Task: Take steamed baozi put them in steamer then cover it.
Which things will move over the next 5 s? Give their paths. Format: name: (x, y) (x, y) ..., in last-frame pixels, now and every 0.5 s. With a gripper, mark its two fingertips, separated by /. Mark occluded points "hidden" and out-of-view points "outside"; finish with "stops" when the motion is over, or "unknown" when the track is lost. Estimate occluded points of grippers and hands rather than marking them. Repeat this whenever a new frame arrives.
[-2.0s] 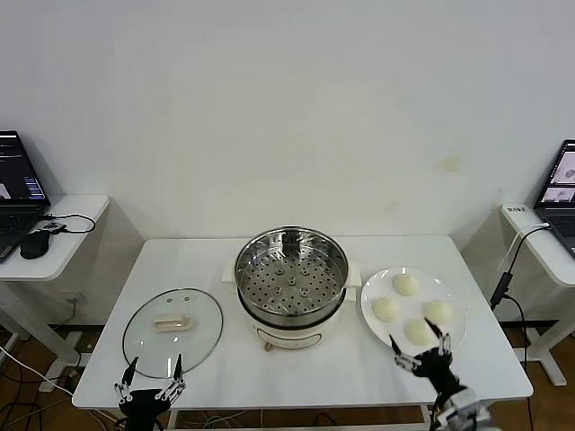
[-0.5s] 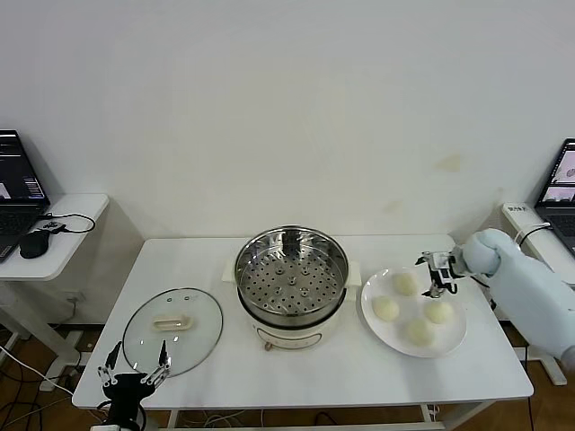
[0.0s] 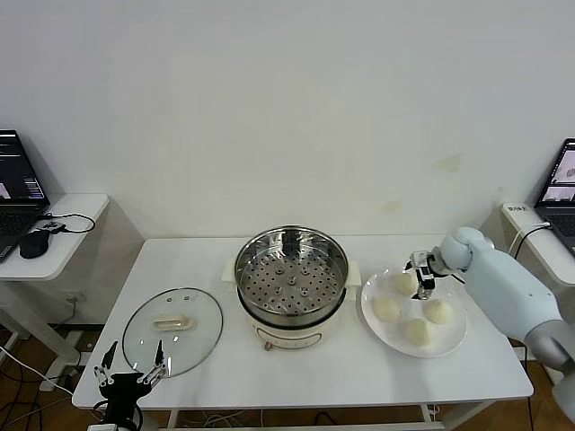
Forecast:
white baozi: (406, 284) (404, 284) (411, 275) (366, 247) (322, 220) (292, 246) (287, 253) stops
robot's left gripper: (115, 342)/(159, 340) (115, 342)/(159, 340) (115, 339)/(159, 338) (117, 333)/(161, 332) (108, 329)/(153, 328) (104, 327)/(149, 325) (104, 327)/(149, 324) (102, 325)/(148, 323) (103, 319)/(149, 318) (102, 317)/(148, 316) (95, 319)/(142, 318)
robot's right gripper: (407, 272)/(412, 299) (407, 276)/(411, 296) (410, 265)/(414, 286) (383, 223)/(388, 245) (314, 212)/(326, 235) (284, 241)/(303, 257) (278, 249)/(300, 261) (280, 239)/(307, 255) (326, 221)/(345, 250) (393, 252)/(406, 285) (405, 282)/(416, 314)

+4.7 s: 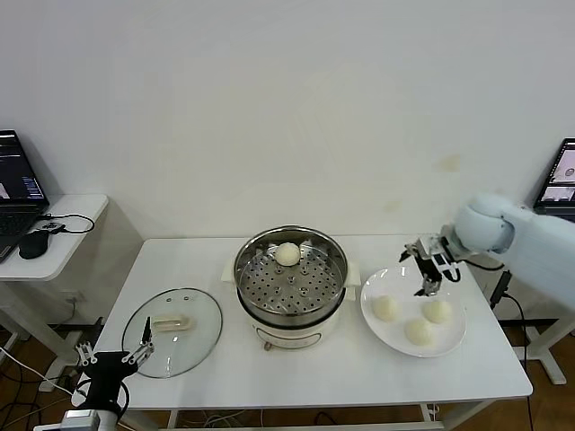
white baozi: (385, 308) (385, 308) (385, 308) (385, 305) (381, 282) (373, 243) (303, 246) (269, 265) (259, 271) stops
robot's left gripper: (99, 318)/(146, 317) (94, 319)/(140, 318) (93, 320)/(139, 319) (93, 320)/(139, 319) (95, 314)/(142, 313) (99, 310)/(145, 310) (89, 309)/(137, 307) (86, 307)/(134, 305) (87, 307)/(134, 305) (89, 305)/(137, 304) (95, 310)/(142, 310)
robot's right gripper: (403, 265)/(415, 297) (398, 289)/(408, 319) (386, 295)/(395, 325) (385, 299)/(391, 321) (393, 281)/(399, 303) (372, 234)/(377, 259) (304, 238)/(307, 263) (269, 257)/(270, 281) (261, 260)/(260, 289) (293, 240)/(299, 272) (375, 252)/(389, 285)

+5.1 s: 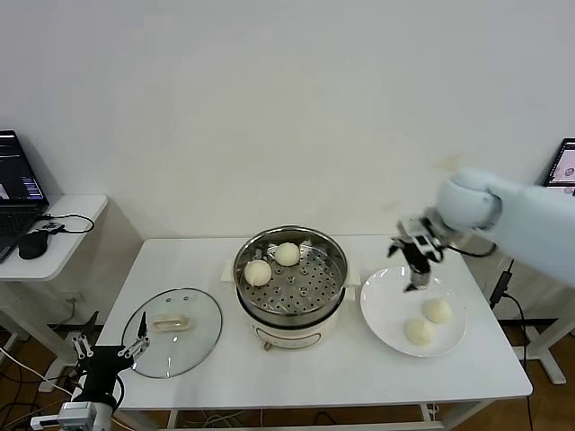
white baozi: (419, 331) (419, 331) (419, 331) (419, 331) (421, 325) (412, 279) (376, 274) (334, 282) (292, 290) (289, 296) (288, 298)
robot's left gripper: (95, 311)/(142, 311) (93, 318)/(140, 318) (92, 321)/(139, 321) (92, 321)/(138, 320) (92, 320)/(138, 320) (91, 315)/(138, 315) (84, 314)/(131, 313) (73, 317)/(122, 314) (72, 316)/(121, 313) (72, 316)/(121, 313) (72, 311)/(121, 309)
robot's right gripper: (390, 260)/(403, 293) (423, 301)/(437, 335) (423, 317)/(435, 349) (414, 318)/(424, 349) (416, 320)/(424, 344) (412, 276)/(419, 301) (354, 223)/(362, 249) (290, 258)/(308, 281) (281, 285)/(305, 303) (274, 292)/(304, 310) (289, 249)/(315, 275)

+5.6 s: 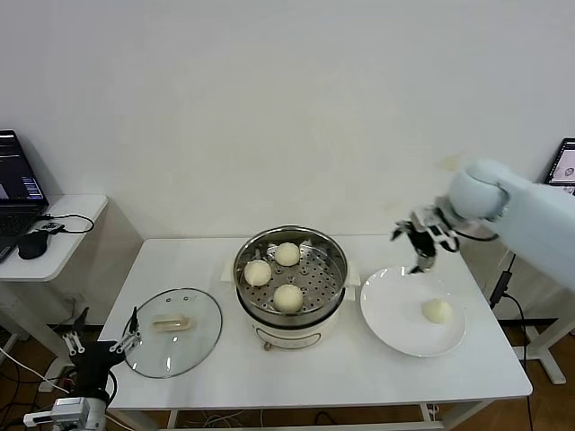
white baozi: (438, 311) (438, 311) (438, 311) (438, 311) (437, 303) (437, 278) (380, 233) (320, 251) (315, 265) (314, 271) (314, 271)
robot's right gripper: (391, 242)/(405, 274) (435, 281)/(447, 312) (441, 296)/(451, 326) (436, 299)/(443, 326) (436, 302)/(440, 322) (436, 275)/(440, 295) (383, 227)/(387, 249) (323, 240)/(326, 263) (315, 261)/(316, 282) (316, 254)/(317, 284) (321, 233)/(316, 265)

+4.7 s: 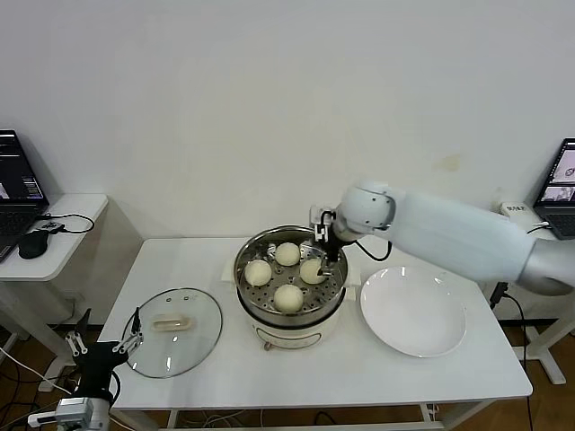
robot's left gripper: (88, 309)/(135, 308) (92, 312)/(138, 310) (96, 319)/(141, 317) (95, 310)/(132, 323) (135, 311)/(147, 331) (151, 309)/(158, 330) (158, 302)/(164, 322) (162, 296)/(168, 316) (163, 292)/(167, 309) (167, 292)/(170, 305) (165, 300)/(166, 303)
robot's right gripper: (319, 246)/(318, 278) (323, 224)/(312, 256) (352, 219)/(325, 241) (434, 278)/(398, 285) (486, 321)/(446, 320) (496, 339)/(455, 335) (499, 351)/(457, 346) (499, 357)/(457, 351) (496, 360)/(454, 354) (494, 363)/(452, 358) (491, 363)/(451, 358)

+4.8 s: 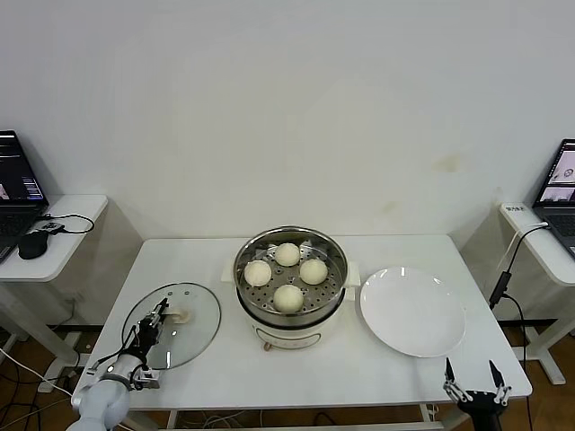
glass lid with cream handle: (171, 326) (163, 325) (149, 316) (139, 291) (185, 274) (234, 268) (270, 259) (286, 266) (289, 269) stops
robot's left gripper: (166, 296)/(168, 305) (163, 301)/(164, 303) (147, 290)/(147, 292) (123, 261)/(125, 263) (165, 239)/(167, 242) (219, 234)/(220, 236) (261, 223)/(262, 226) (281, 230)/(281, 233) (285, 235)/(285, 237) (288, 236)/(288, 238) (289, 237)/(289, 240)
robot's right gripper: (493, 363)/(452, 358) (490, 362)/(450, 358) (485, 360)/(444, 358) (469, 353)/(429, 355) (449, 349)/(410, 353) (430, 348)/(393, 353) (420, 349)/(385, 355) (418, 351)/(383, 357) (416, 353)/(380, 360) stops

